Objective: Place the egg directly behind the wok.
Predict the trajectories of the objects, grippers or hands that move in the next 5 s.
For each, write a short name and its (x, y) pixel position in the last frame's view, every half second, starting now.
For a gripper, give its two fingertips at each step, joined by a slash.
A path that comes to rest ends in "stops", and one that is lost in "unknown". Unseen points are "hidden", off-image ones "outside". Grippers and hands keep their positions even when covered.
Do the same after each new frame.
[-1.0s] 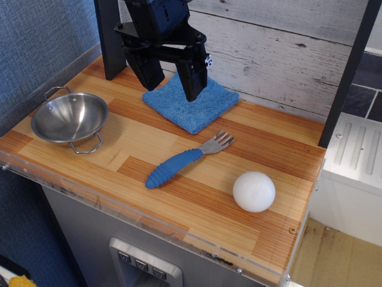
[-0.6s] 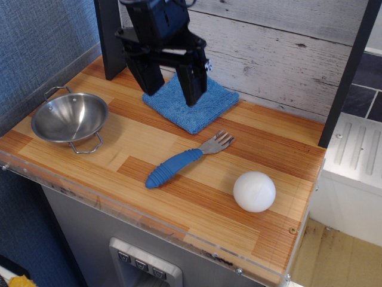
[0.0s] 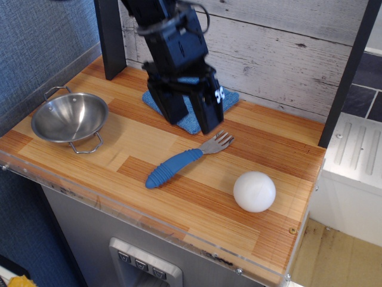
white egg: (254, 191) (254, 191) (256, 191) (261, 190) (251, 184) (224, 161) (186, 105) (146, 81) (125, 69) (118, 78) (115, 83)
black robot gripper: (177, 121)/(211, 131) (201, 156)/(230, 169) (224, 173)/(251, 187) (242, 180)/(264, 193) (236, 176)/(256, 186) (210, 154)/(231, 162) (173, 100)/(195, 107) (135, 80)/(155, 84) (113, 69)/(134, 73) (107, 78)/(127, 82) (103, 82)/(125, 86)

